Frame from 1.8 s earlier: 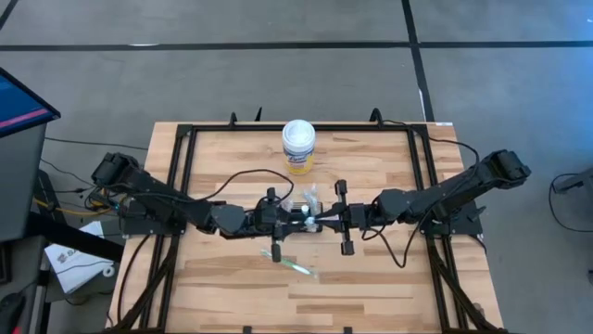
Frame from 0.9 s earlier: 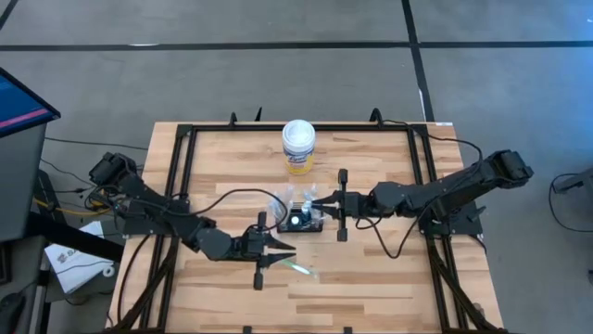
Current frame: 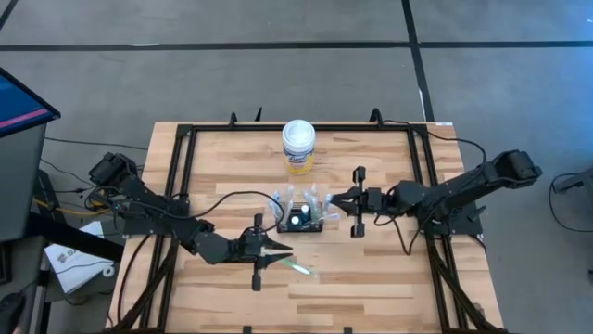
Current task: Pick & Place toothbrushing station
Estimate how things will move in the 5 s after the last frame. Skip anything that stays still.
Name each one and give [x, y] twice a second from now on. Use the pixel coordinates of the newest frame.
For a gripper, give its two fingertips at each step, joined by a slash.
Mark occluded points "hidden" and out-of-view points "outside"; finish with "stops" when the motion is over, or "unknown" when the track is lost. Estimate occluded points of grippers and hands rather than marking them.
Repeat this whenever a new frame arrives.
blue wrapped toothbrush: [325, 205] [323, 199] [315, 197] [321, 199] [320, 203] stops
robot's right gripper: [326, 198]/[326, 198] [324, 188]/[324, 188] [315, 187]/[315, 187] [321, 189]/[321, 189] [321, 193]/[321, 193] [318, 198]/[318, 197] [318, 200]/[318, 195] [319, 199]/[321, 189] [328, 214]/[327, 203] [319, 246]/[318, 239] [301, 266]/[300, 258]

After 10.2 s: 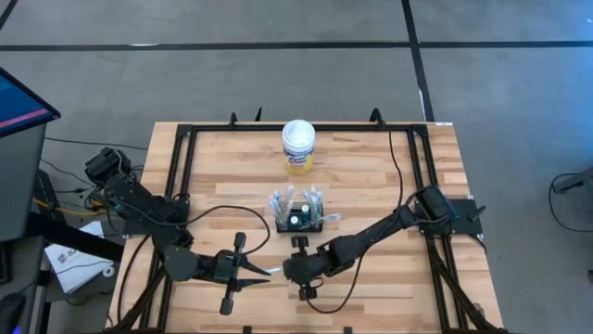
green wrapped toothbrush: [289, 268] [289, 268] [288, 269] [287, 271] [286, 272] [286, 273] [286, 274] [292, 270] [305, 261] [313, 240] [316, 222]
robot's right gripper: [288, 272]/[288, 267] [284, 272]/[283, 262] [280, 271]/[279, 262] [279, 275]/[278, 265] [281, 270]/[281, 269] [279, 270]/[279, 270] [283, 272]/[283, 272] [287, 269]/[287, 269] [301, 260]/[301, 260] [310, 241]/[310, 241] [319, 224]/[319, 224]

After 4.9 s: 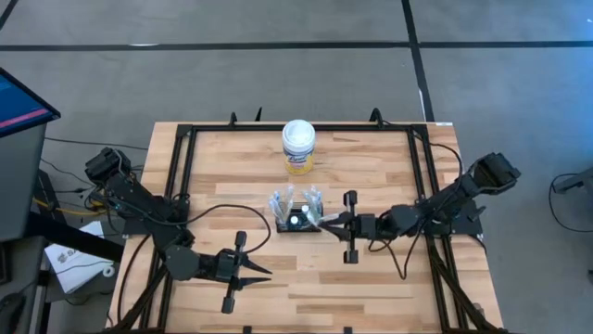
green wrapped toothbrush: [317, 223] [315, 220] [312, 218] [310, 215] [308, 212] [309, 209] [309, 207] [308, 206] [307, 207] stops
robot's right gripper: [318, 225]/[318, 225] [320, 217]/[320, 217] [311, 217]/[311, 217] [308, 211]/[308, 211] [305, 209]/[305, 209] [308, 207]/[308, 207] [308, 202]/[308, 202] [307, 200]/[307, 200] [307, 204]/[307, 204] [306, 208]/[306, 208] [308, 208]/[308, 208]

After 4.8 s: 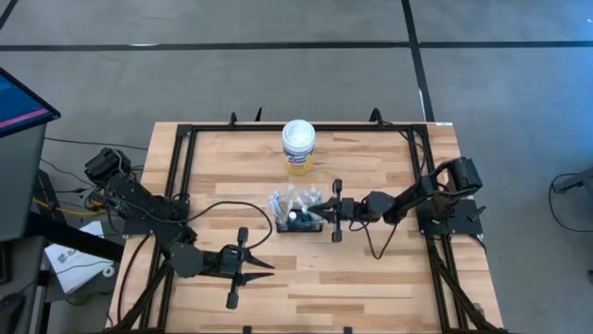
green wrapped toothbrush: [307, 211] [305, 212] [302, 214] [302, 214] [302, 214] [302, 215] [303, 215] [304, 216] [304, 217] [301, 217] [295, 214]
robot's left gripper: [275, 269]/[274, 273] [275, 269]/[274, 273] [274, 269]/[274, 273] [275, 267]/[274, 271] [290, 236]/[290, 240] [284, 216]/[286, 220] [285, 206]/[288, 212] [289, 206]/[291, 213] [296, 204]/[298, 211] [298, 212]/[300, 219] [292, 222]/[293, 229]
robot's right gripper: [308, 208]/[308, 208] [308, 209]/[308, 209] [308, 212]/[308, 208] [310, 216]/[311, 206] [317, 224]/[317, 215] [318, 224]/[318, 216] [318, 225]/[318, 216] [318, 225]/[318, 217] [318, 225]/[318, 216] [304, 228]/[304, 220] [293, 224]/[293, 215]

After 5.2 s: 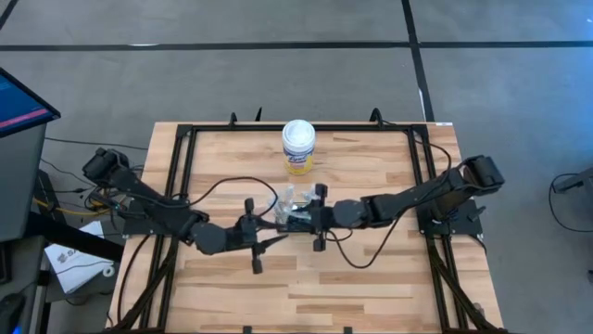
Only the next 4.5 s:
robot's right gripper: [292, 221]/[293, 212] [292, 217]/[293, 209] [294, 212]/[294, 210] [296, 211]/[296, 210] [308, 206]/[308, 206] [321, 202]/[321, 202] [323, 203]/[323, 203] [323, 206]/[323, 206] [325, 207]/[325, 207] [324, 211]/[325, 210]

